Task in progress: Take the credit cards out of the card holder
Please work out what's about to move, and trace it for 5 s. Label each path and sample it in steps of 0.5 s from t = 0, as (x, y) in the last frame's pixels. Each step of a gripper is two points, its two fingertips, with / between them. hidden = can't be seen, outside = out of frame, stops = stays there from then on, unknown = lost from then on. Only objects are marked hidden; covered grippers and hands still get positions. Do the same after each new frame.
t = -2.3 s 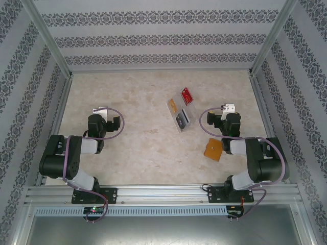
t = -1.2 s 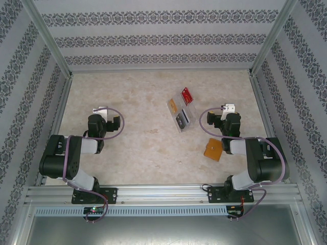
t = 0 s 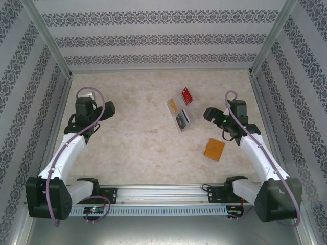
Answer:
orange card holder: (214, 150) (214, 150) (214, 150) (214, 150) (214, 150) (187, 142) (170, 138) (164, 139) (159, 143) (154, 146) (160, 140)
clear acrylic stand with cards: (182, 110) (182, 109) (180, 105) (179, 102) stops
robot's left gripper: (93, 111)/(110, 105) (101, 114)/(117, 109) (102, 116)/(118, 111) (103, 116)/(119, 111) (106, 115)/(120, 109) (112, 116)/(125, 109) (115, 123)/(128, 116) (115, 125)/(128, 118) (119, 127)/(130, 121) (127, 127)/(137, 122) (137, 125)/(146, 121)
robot's right gripper: (207, 113)/(221, 120) (191, 120)/(200, 126) (186, 107)/(195, 113) (200, 115)/(212, 122) (209, 141)/(221, 148) (184, 135)/(196, 139) (165, 132)/(177, 133) (157, 132)/(168, 132) (151, 140)/(159, 139) (157, 153)/(158, 153) (165, 143)/(168, 142)

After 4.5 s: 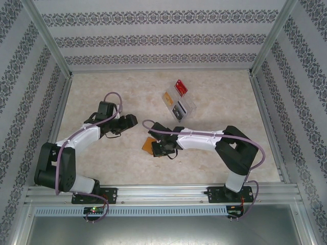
orange card holder: (154, 146) (160, 140) (164, 137) (163, 138) (161, 140) (163, 139) stops
robot's left gripper: (127, 127)/(137, 122) (137, 125)/(146, 121) (157, 121)/(161, 120) (160, 128)/(162, 128) (154, 137)/(158, 136) (152, 137)/(158, 137) (155, 139)/(161, 137) (158, 137)/(160, 137) stops
robot's right gripper: (157, 153)/(158, 153) (165, 143)/(167, 143) (171, 140)/(176, 140) (167, 145)/(169, 145) (168, 140)/(171, 141) (167, 134)/(172, 135) (168, 138)/(171, 139) (169, 138)/(172, 138) (163, 135)/(170, 137) (164, 137)/(169, 138) (170, 136)/(172, 137)

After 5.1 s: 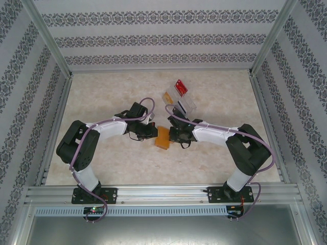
orange card holder: (163, 138) (161, 139) (160, 138) (155, 137) (154, 136) (158, 136) (159, 136) (161, 136) (163, 136) stops
robot's left gripper: (158, 136)/(158, 136) (152, 136)/(160, 134) (134, 128)/(149, 123) (122, 132)/(137, 126) (133, 134)/(144, 130) (149, 131)/(153, 129) (163, 132)/(164, 132) (165, 134)/(165, 134) (161, 132)/(165, 132) (150, 133)/(158, 131) (152, 133)/(158, 131)
robot's right gripper: (173, 138)/(175, 138) (173, 139)/(176, 139) (170, 135)/(171, 135) (153, 124)/(154, 124) (169, 131)/(171, 131) (178, 132)/(179, 132) (178, 133)/(182, 133) (170, 134)/(173, 135) (170, 138)/(174, 138) (172, 139)/(177, 140) (172, 140)/(177, 141)

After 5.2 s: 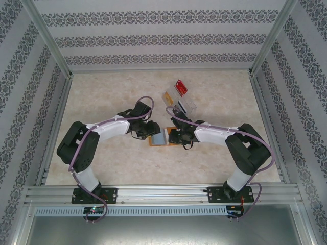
robot's left gripper: (152, 135)/(158, 133) (154, 136)/(160, 133) (159, 135)/(164, 132) (164, 131)/(168, 130) (168, 133)/(174, 131) (160, 128)/(166, 125) (151, 135)/(157, 131) stops
robot's right gripper: (172, 140)/(177, 141) (172, 140)/(176, 141) (172, 140)/(176, 140) (172, 138)/(177, 139) (178, 136)/(183, 137) (169, 139)/(173, 139) (163, 139)/(167, 139) stops

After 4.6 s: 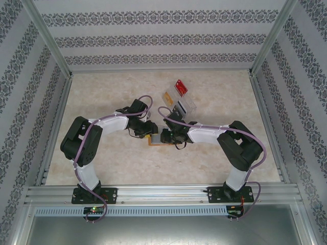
robot's left gripper: (151, 136)/(157, 134) (153, 134)/(158, 133) (154, 135)/(160, 133) (154, 133)/(160, 132) (157, 128)/(164, 127) (157, 127)/(166, 127) (159, 125)/(167, 125) (162, 130)/(169, 129) (171, 131)/(177, 129) (155, 124)/(163, 121) (148, 132)/(155, 128)
robot's right gripper: (163, 139)/(167, 139) (163, 139)/(166, 139) (164, 139)/(166, 139) (164, 139)/(166, 139) (164, 138)/(166, 139) (164, 138)/(167, 139) (166, 139)/(168, 139) (166, 139)/(171, 140) (172, 137)/(177, 138) (166, 139)/(171, 139) (165, 140)/(169, 140)

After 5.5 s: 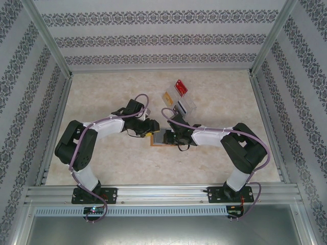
orange card holder: (166, 137) (163, 137) (159, 137) (156, 138) stops
robot's left gripper: (154, 133)/(160, 131) (155, 136)/(161, 133) (159, 134)/(161, 134) (150, 134)/(151, 134) (155, 135)/(161, 134) (154, 133)/(159, 131) (154, 135)/(157, 134) (153, 137)/(157, 135) (154, 137)/(158, 135) (154, 136)/(155, 135) (149, 133)/(149, 133)
robot's right gripper: (166, 140)/(169, 140) (166, 139)/(169, 139) (166, 139)/(169, 139) (167, 136)/(173, 137) (172, 134)/(178, 136) (170, 136)/(174, 137) (164, 139)/(166, 140) stops

